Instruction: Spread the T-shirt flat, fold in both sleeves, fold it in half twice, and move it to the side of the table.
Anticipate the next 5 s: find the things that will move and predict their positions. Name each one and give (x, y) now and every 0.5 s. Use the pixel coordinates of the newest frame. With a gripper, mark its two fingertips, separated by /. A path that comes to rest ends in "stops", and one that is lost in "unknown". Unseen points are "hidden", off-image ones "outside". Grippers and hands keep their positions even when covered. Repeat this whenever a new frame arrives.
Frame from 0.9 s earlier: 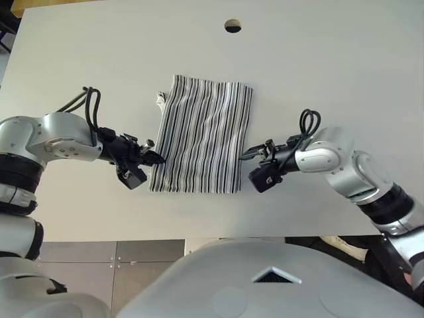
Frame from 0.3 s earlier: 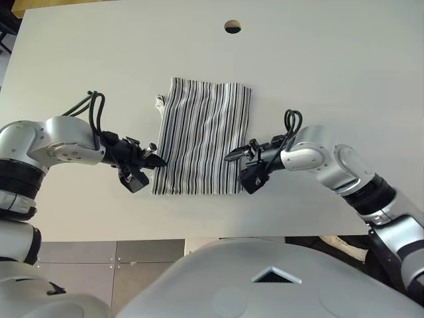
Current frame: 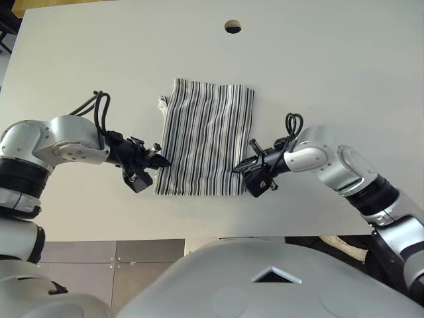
black and white striped T-shirt: (205, 139) (212, 147) (236, 174) (242, 162) (238, 146) (235, 134) (237, 128) (235, 124) stops
left gripper: (171, 164)/(169, 165) (190, 177)/(188, 178) (204, 208)/(202, 209) (215, 171)/(214, 173) (211, 146)/(211, 148) (199, 129)/(201, 132) (175, 116)/(178, 119) (149, 93)/(154, 98) (126, 57)/(133, 61) (133, 60)/(140, 62) (131, 64)/(141, 64)
right gripper: (233, 170)/(234, 172) (247, 169)/(249, 170) (279, 196)/(281, 198) (287, 168)/(290, 172) (277, 130)/(279, 134) (268, 97)/(268, 102) (275, 76)/(265, 91) (263, 71)/(252, 91) (246, 70)/(249, 99) (232, 93)/(239, 121) (217, 76)/(220, 103)

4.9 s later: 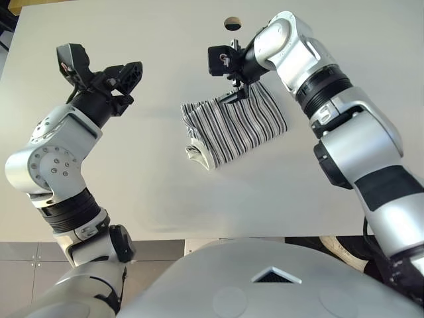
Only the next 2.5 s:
black and white striped T-shirt: (235, 124) (235, 124) (229, 127) (261, 84) (328, 81) (354, 80)
left gripper: (131, 64)/(141, 64) (131, 65)/(142, 65) (134, 69)/(148, 68) (134, 68)/(147, 67) (130, 66)/(143, 65) (120, 52)/(139, 51)
right gripper: (216, 74)/(219, 102) (220, 82)/(225, 109) (224, 100)/(231, 120) (263, 65)/(266, 84) (323, 71)/(322, 89) outside

